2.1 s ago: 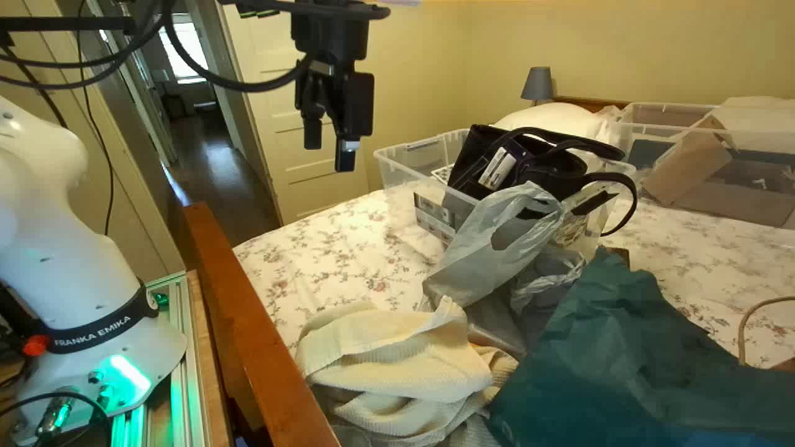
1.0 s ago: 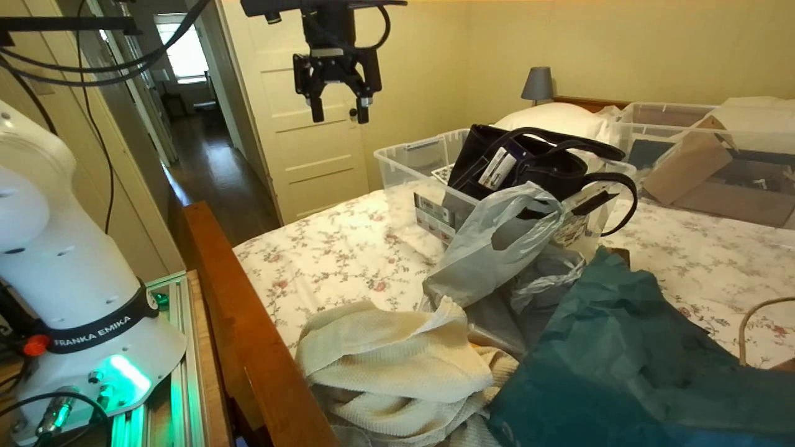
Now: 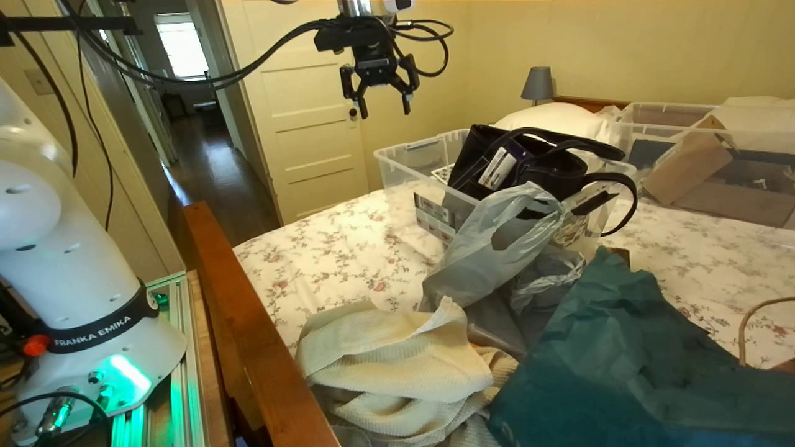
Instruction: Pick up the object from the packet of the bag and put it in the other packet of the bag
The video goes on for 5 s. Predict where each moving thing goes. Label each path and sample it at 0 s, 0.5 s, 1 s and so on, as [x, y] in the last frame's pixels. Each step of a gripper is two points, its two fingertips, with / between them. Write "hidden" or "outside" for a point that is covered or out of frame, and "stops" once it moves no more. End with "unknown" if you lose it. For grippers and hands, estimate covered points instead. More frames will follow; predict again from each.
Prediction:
gripper: [407, 113]/[368, 118] [408, 114]/[369, 118] [439, 108]/[398, 118] [472, 113]/[432, 125] [486, 118]/[450, 131] [498, 128]/[464, 140] [510, 133]/[476, 146] [522, 140]/[490, 154] [530, 146]/[499, 160] [530, 153]/[499, 167] [520, 159]/[501, 165]

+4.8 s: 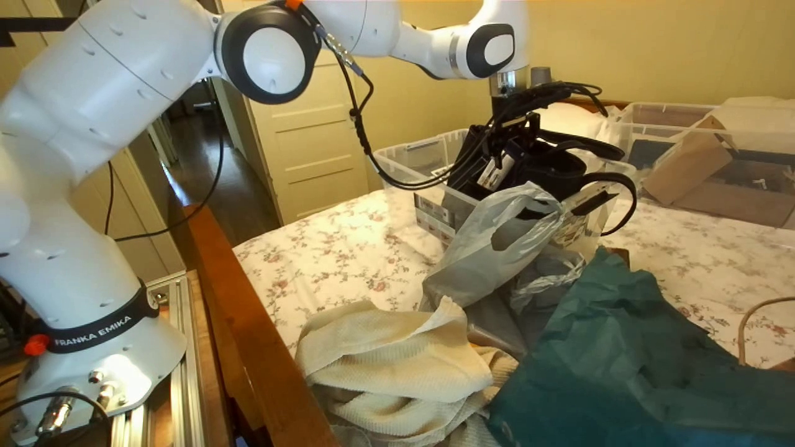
dark blue flat package with white label: [498, 171] [488, 170] [478, 171] [471, 169] [479, 155] [483, 130] [488, 100] [498, 92] [503, 100] [505, 111] [508, 114]
gripper: [526, 158]/[500, 168] [504, 159]/[494, 162] [484, 163]/[475, 164] [481, 159]/[472, 159] [483, 134]/[473, 134] [485, 113]/[475, 114] [487, 76]/[476, 78] [498, 67]/[487, 69] [501, 73]/[490, 75] [502, 87]/[491, 89] [506, 87]/[495, 89]

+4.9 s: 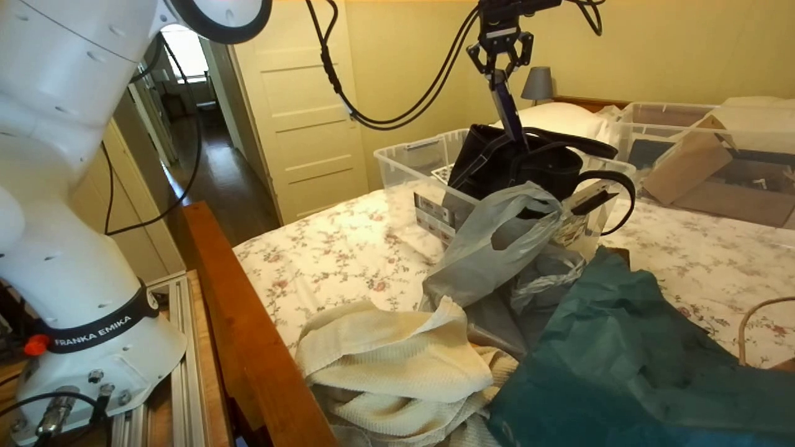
dark blue flat package with white label: [508, 115] [511, 103] [523, 87] [532, 108] [536, 120] [530, 121] [524, 121] [531, 119] [534, 121] [538, 132] [534, 142]
gripper: [505, 88]/[494, 90] [509, 75]/[498, 78] [520, 61]/[508, 65] [530, 77]/[516, 80] [532, 91]/[519, 95] [524, 92]/[511, 95] [518, 96]/[505, 99] [525, 90]/[513, 95] [527, 93]/[515, 97] [534, 105]/[522, 109] [530, 117]/[518, 119]

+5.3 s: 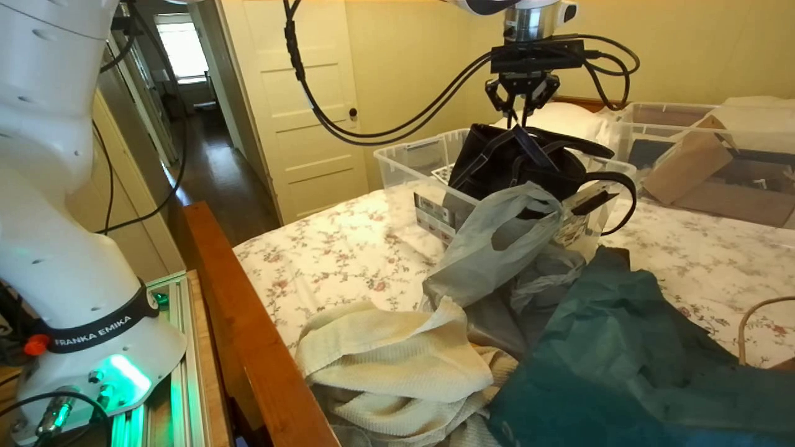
gripper: [524, 127]/[511, 128] [528, 130]/[515, 130] [570, 117]/[556, 121] [575, 115]/[557, 121] [561, 96]/[527, 111] [570, 92]/[522, 112] [565, 93]/[518, 109] [555, 100]/[509, 113] [562, 121]/[529, 130] [554, 135]/[545, 136] [548, 133]/[547, 133]

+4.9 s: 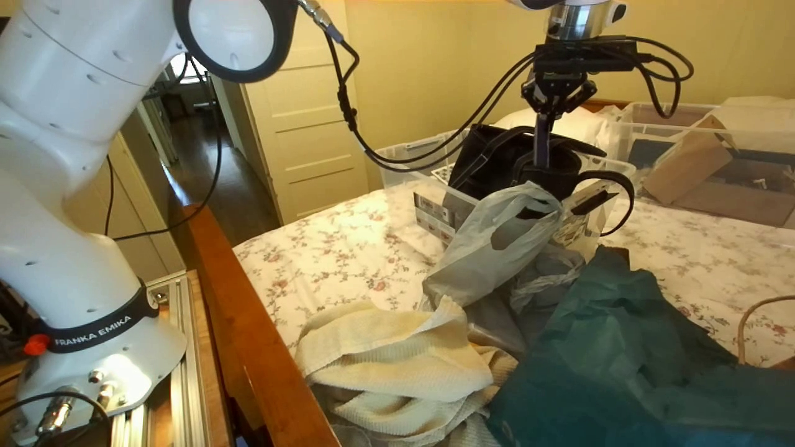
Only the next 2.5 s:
dark blue flat package with white label: [543, 144] [537, 163] hidden hidden hidden hidden
gripper: [549, 132]/[548, 132] [543, 157]/[542, 157] [545, 169]/[542, 168] [572, 148]/[542, 150] [576, 124]/[530, 126] unknown

